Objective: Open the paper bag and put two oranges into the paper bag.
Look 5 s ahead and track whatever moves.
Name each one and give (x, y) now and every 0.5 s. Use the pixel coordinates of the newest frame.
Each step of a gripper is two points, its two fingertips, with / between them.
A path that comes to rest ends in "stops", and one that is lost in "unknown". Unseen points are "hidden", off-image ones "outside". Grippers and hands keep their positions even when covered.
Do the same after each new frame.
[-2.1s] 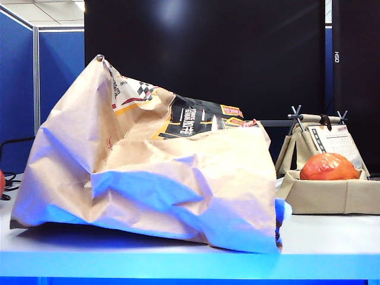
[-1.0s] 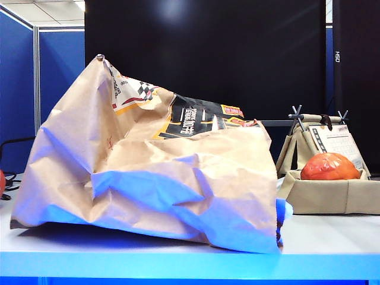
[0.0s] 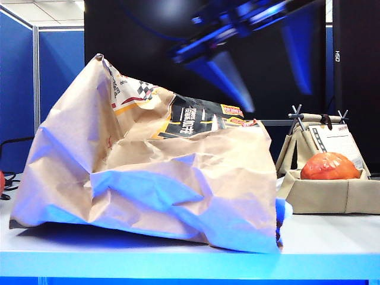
brown printed paper bag: (148, 164) (148, 164) (148, 164) (136, 163) (160, 139) (185, 134) (180, 168) (178, 171) (171, 170) (153, 166) (158, 160)
right gripper: (251, 111)/(308, 93) (236, 135)/(292, 133) (223, 145)/(272, 155) (237, 168)/(258, 169) (257, 117)/(270, 117) (275, 63)/(285, 63) outside (250, 130)/(318, 133) (255, 164)/(308, 171) (264, 174)/(278, 177) (262, 120)/(269, 120)

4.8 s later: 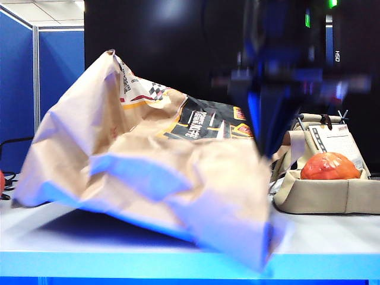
brown printed paper bag: (148, 159) (174, 161) (181, 162) (181, 162) (182, 161) (181, 161) (181, 162) (155, 162) (142, 162) (142, 162) (141, 158)
right gripper: (262, 157)/(270, 159) (262, 51)/(269, 50) (332, 50)/(344, 88) (315, 86)/(331, 137) (291, 117)/(310, 161) (291, 138)/(311, 174) (277, 138)/(303, 173) (255, 101)/(265, 118) (252, 108)/(263, 123) (251, 136)/(268, 163) (218, 139)/(227, 145)

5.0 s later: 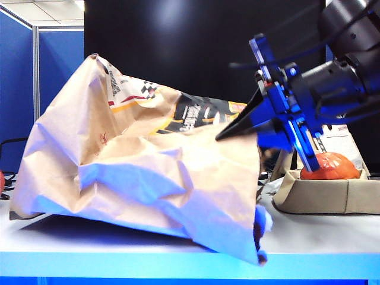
brown printed paper bag: (141, 157) (173, 129) (235, 88) (245, 50) (226, 63) (218, 8) (205, 26) (221, 83) (178, 101) (168, 104) (162, 106)
right gripper: (216, 139)/(224, 143) (228, 94)/(236, 97) (256, 51)/(264, 54) outside outside outside outside outside (175, 19)/(179, 17) (140, 7)/(144, 5) outside
left gripper: outside outside outside outside outside outside outside (76, 60)/(83, 54) (94, 106)/(102, 103) (81, 108)/(90, 105) (60, 64)/(66, 53)

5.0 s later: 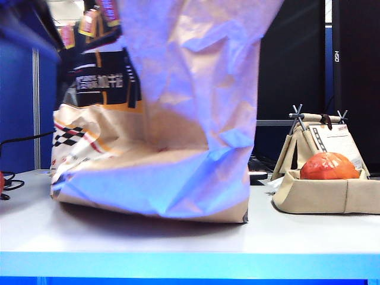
brown printed paper bag: (161, 106) (148, 109) (147, 110) (145, 110) (149, 109) (147, 110) (147, 110) (147, 110) (147, 110) (147, 110) (151, 110)
orange fruit: (329, 175) (329, 175) (329, 175) (329, 175) (328, 175) (323, 174) (313, 170) (307, 77) hidden hidden hidden
beige fabric tray: (332, 193) (332, 193) (332, 193) (332, 193) (332, 193) (329, 192) (321, 191) stops
right gripper: outside outside outside (305, 132)/(347, 132) (305, 164)/(347, 163) (311, 189)/(353, 186) (303, 183)/(339, 181) (296, 84)/(329, 91) outside outside outside
left gripper: (59, 61)/(64, 49) outside outside outside outside outside outside outside outside (0, 59)/(15, 59) (6, 52)/(28, 50)

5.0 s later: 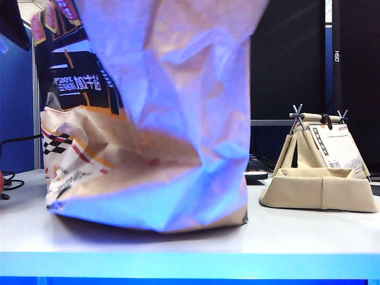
orange fruit: (0, 183) (0, 183) (0, 183) (0, 183) (0, 183) (0, 183) (0, 183) (0, 183) (0, 184) (0, 183) (3, 101)
left gripper: (6, 51)/(28, 49) (6, 51)/(29, 50) (10, 51)/(32, 48) (14, 50)/(36, 46) (20, 47)/(41, 42) outside outside (0, 152)/(0, 153) (0, 189)/(0, 188) (0, 193)/(2, 193) (0, 112)/(13, 101)

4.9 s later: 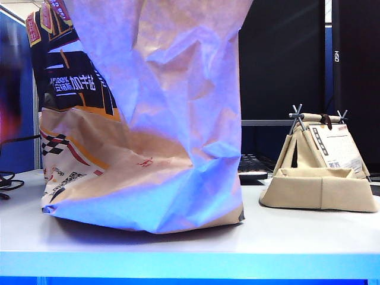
brown printed paper bag: (144, 110) (144, 110) (144, 110) (148, 109) (144, 110) (149, 111) (153, 110) (151, 108) (151, 107) (150, 107) (126, 108)
orange fruit: (3, 121) (2, 28) (1, 21) (13, 3) (18, 1) (44, 9) hidden hidden hidden hidden hidden
left gripper: (0, 132)/(12, 122) (0, 36)/(17, 21) (0, 28)/(16, 14) (0, 2)/(27, 1) (3, 0)/(32, 0) (28, 11)/(55, 0) outside outside outside outside outside

